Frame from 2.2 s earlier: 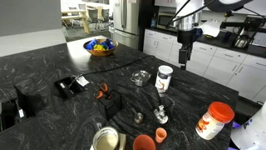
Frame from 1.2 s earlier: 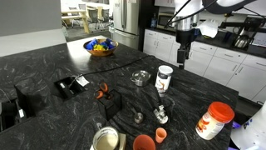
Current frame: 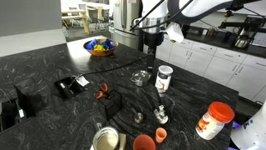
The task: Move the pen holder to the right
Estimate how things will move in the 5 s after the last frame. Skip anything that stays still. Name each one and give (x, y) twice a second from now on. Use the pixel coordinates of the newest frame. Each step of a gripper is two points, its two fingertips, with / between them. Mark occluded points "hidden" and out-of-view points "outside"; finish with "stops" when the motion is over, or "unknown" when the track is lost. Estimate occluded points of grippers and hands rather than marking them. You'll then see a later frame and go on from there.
black mesh pen holder: (110, 105) (110, 105) (110, 105) (110, 105) (110, 105) (110, 105) (110, 105) (110, 105) (110, 105) (111, 103) (114, 93)
orange-handled scissors: (106, 95) (106, 95) (106, 95) (106, 95) (106, 95) (106, 95) (106, 95) (106, 95) (106, 95) (107, 93) (111, 83)
gripper: (151, 60)/(150, 71) (133, 66)/(134, 78) (121, 80)/(126, 92) (121, 80)/(126, 92) (121, 83)/(128, 95) (116, 84)/(124, 96) (109, 88)/(119, 99) (108, 91)/(119, 102) (110, 94)/(117, 102) (110, 93)/(117, 101) (111, 82)/(116, 89)

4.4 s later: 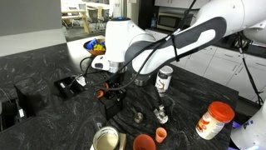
black mesh pen holder: (111, 105) (114, 95) (117, 85) (122, 79) (130, 82) (133, 85) stops
orange-handled scissors: (106, 95) (110, 85) (114, 75) (119, 69) (127, 72) (131, 75) stops
gripper: (110, 94)/(117, 102) (110, 84)/(116, 91) (118, 74)/(120, 81) (126, 72)/(125, 79) (137, 75)/(134, 82) (138, 79)/(134, 86) (138, 80)/(134, 88) (139, 78)/(134, 88) (139, 78)/(134, 88) (138, 73)/(132, 84) (145, 72)/(139, 83)

